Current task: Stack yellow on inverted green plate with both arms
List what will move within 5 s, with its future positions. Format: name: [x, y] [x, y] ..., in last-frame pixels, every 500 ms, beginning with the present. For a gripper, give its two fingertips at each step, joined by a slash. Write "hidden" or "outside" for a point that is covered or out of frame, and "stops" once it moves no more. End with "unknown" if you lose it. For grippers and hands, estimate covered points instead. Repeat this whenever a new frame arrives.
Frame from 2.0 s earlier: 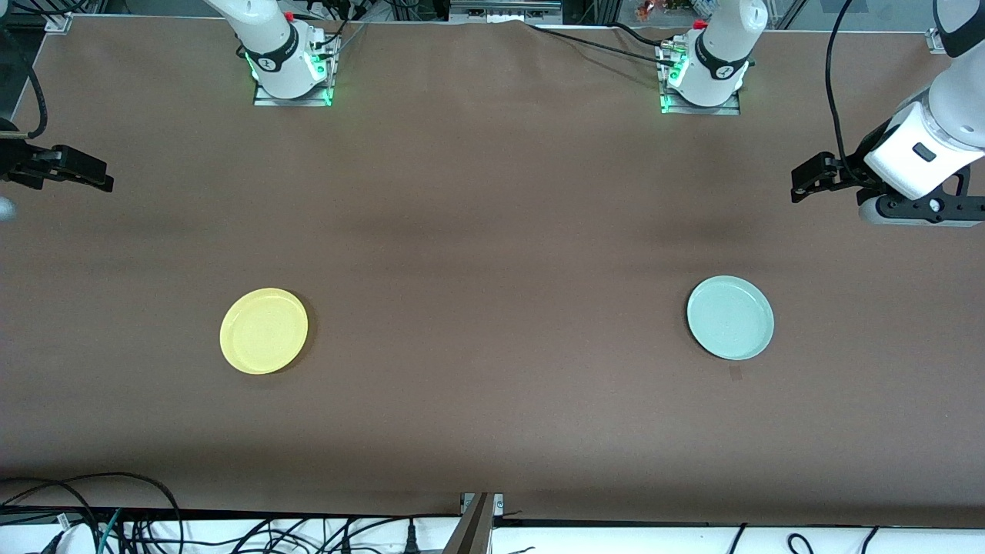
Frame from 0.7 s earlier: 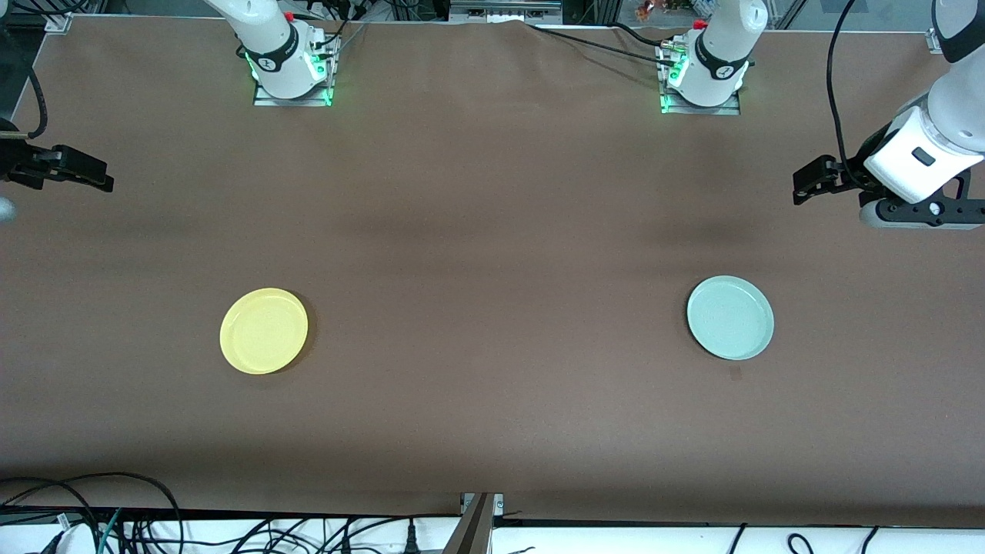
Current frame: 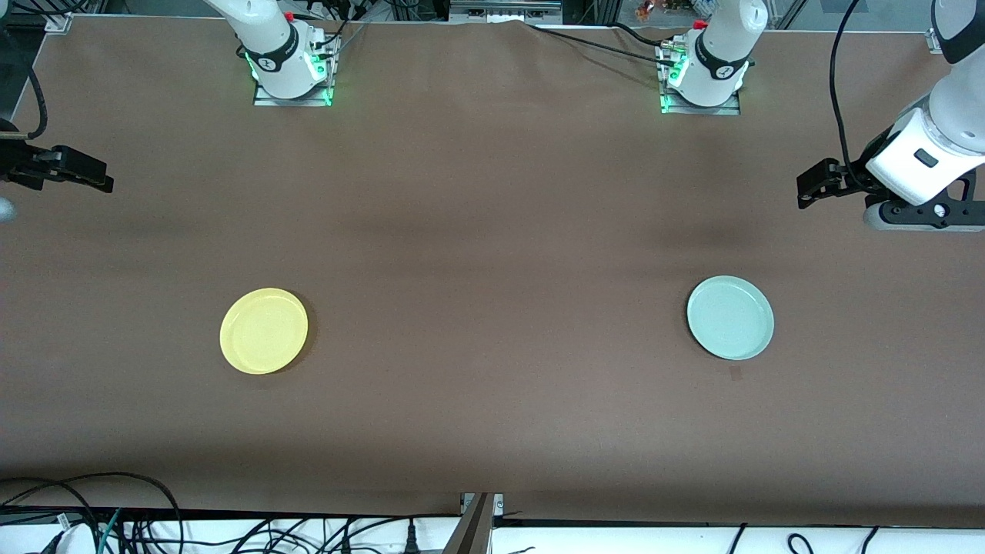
robot's left gripper: [802, 203]/[864, 204] [796, 205]/[858, 206] [765, 231]/[824, 235] [766, 240]/[824, 243] [764, 243]/[822, 246] [765, 254]/[820, 255] [748, 297]/[795, 297] [755, 318]/[799, 319] [766, 329]/[807, 332] [762, 330]/[804, 334] [765, 329]/[799, 335]

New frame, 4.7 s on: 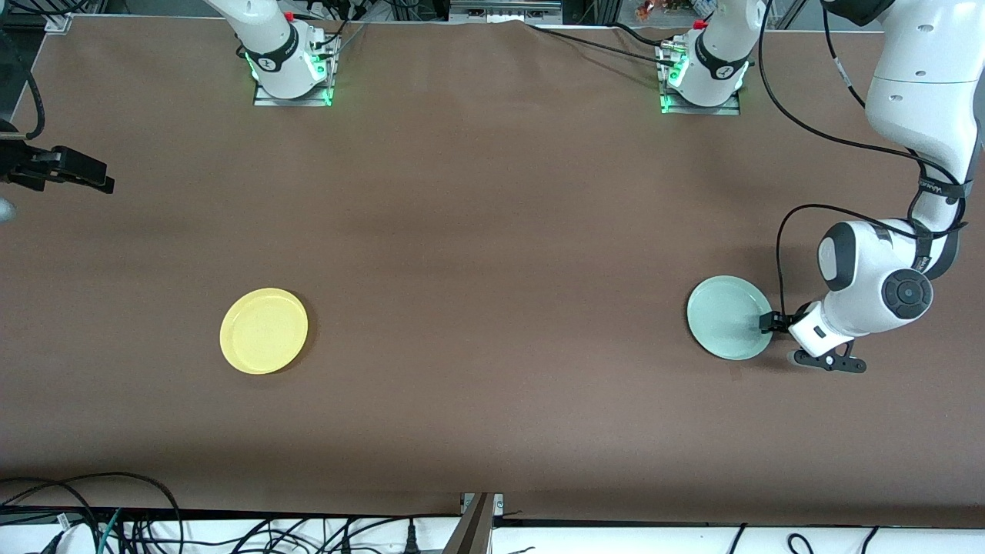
robot's left gripper: [764, 329]/[801, 335] [768, 330]/[795, 334] [768, 329]/[791, 333] [764, 325]/[787, 330] [768, 325]/[784, 328] stops
robot's right gripper: [45, 184]/[109, 187] [46, 189]/[109, 191] [56, 210]/[117, 212] [67, 220]/[126, 222] [76, 227]/[134, 230] [82, 231]/[139, 234] [106, 255]/[160, 257] [131, 279]/[181, 281] [157, 294]/[202, 298] [174, 308]/[216, 312] [188, 311]/[228, 316]

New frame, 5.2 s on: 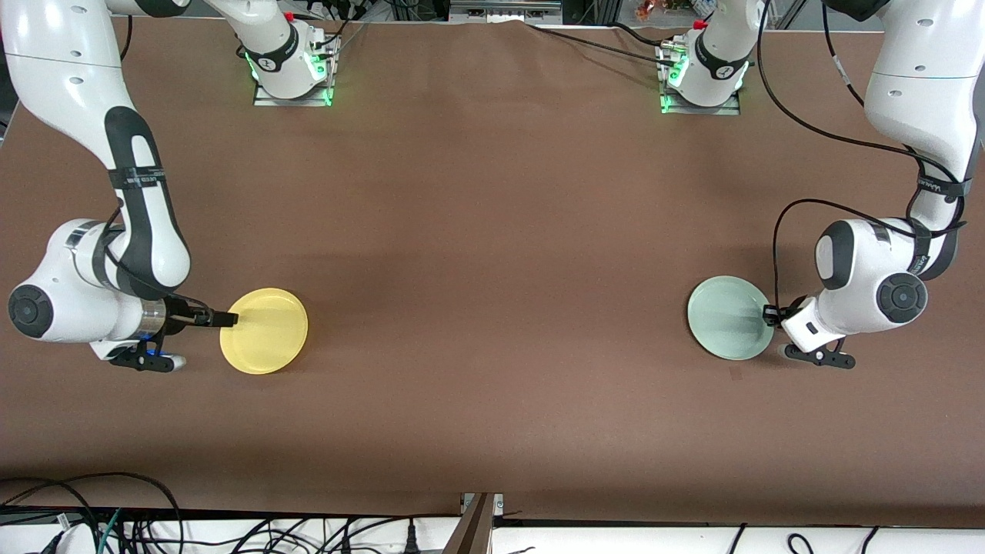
yellow plate: [263, 331] [263, 331] [263, 331] [263, 331] [263, 331] [265, 331] [266, 331] [265, 335] [258, 336] [250, 326] [243, 314]
pale green plate: [729, 317] [731, 317] [729, 314] [719, 311] [678, 297] [629, 272] [595, 282] [566, 286] [554, 282] [533, 277] [516, 274]
robot's left gripper: [769, 321]/[778, 323] [771, 322]/[773, 322] [770, 320]/[772, 320] [775, 319]/[776, 320] [732, 301]/[734, 302] [658, 257]/[660, 257] [609, 262]/[609, 262] [574, 262]/[575, 261] [559, 257]/[560, 256] [531, 244]/[539, 237] [457, 231]/[488, 219]
robot's right gripper: [195, 313]/[233, 319] [204, 316]/[241, 321] [208, 320]/[243, 324] [208, 322]/[243, 325] [220, 324]/[239, 325] [229, 325]/[231, 325] [229, 326]/[230, 326] [227, 330]/[228, 330] [216, 333]/[218, 333] [203, 320]/[204, 320] [200, 311]/[201, 311]

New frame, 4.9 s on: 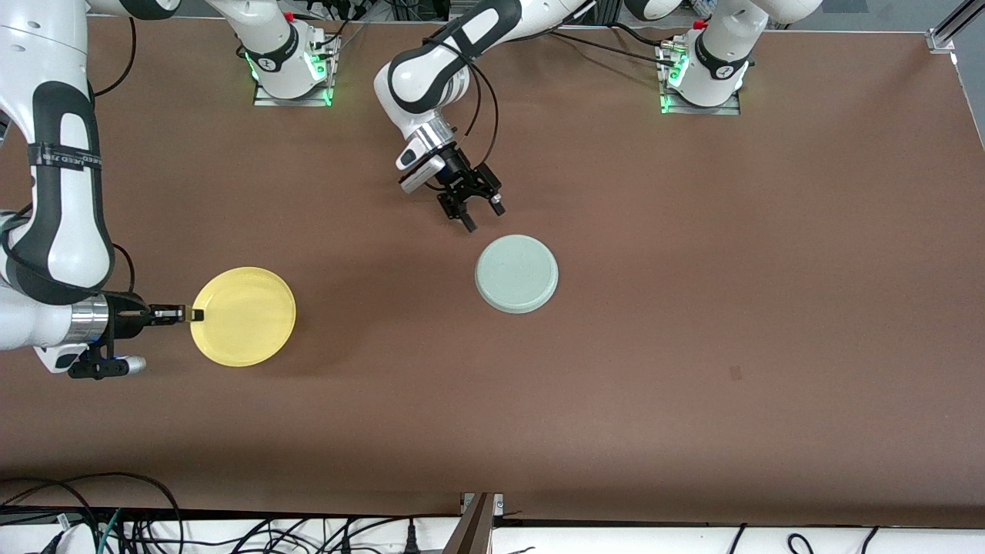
yellow plate: [243, 317] [245, 308] [275, 308] [355, 314] [454, 300] [496, 278] [520, 262] stops
robot's left gripper: [475, 230]/[501, 216] [434, 246]/[473, 234] [469, 304]/[506, 278] [566, 310]/[607, 279] [706, 242]/[766, 231] [818, 178]/[882, 175] [810, 177]/[870, 176] [819, 186]/[880, 184] [837, 205]/[899, 202] [828, 210]/[890, 208] [824, 217]/[885, 216]
robot's right gripper: [199, 315]/[201, 315] [199, 308]/[200, 308] [232, 310]/[233, 310] [305, 314]/[306, 314] [409, 296]/[410, 296] [462, 269]/[463, 269] [480, 258]/[482, 258] [477, 261]/[479, 261] [460, 269]/[488, 270] [373, 287]/[417, 288] [257, 285]/[305, 283]

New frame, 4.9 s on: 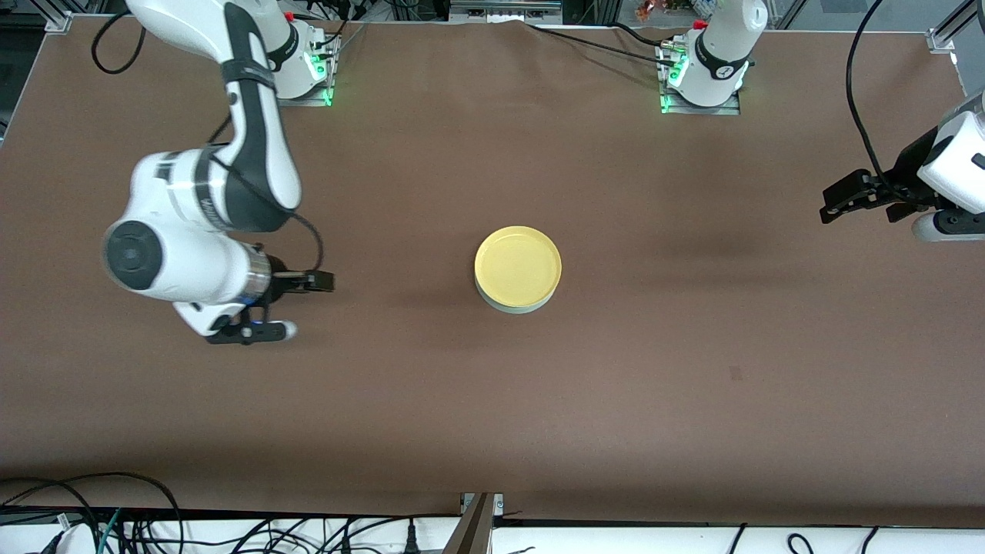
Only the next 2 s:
robot's right gripper: [283, 289]/[330, 287] [206, 280]/[254, 280] [124, 256]/[184, 251] [64, 195]/[129, 191] [63, 167]/[127, 166]

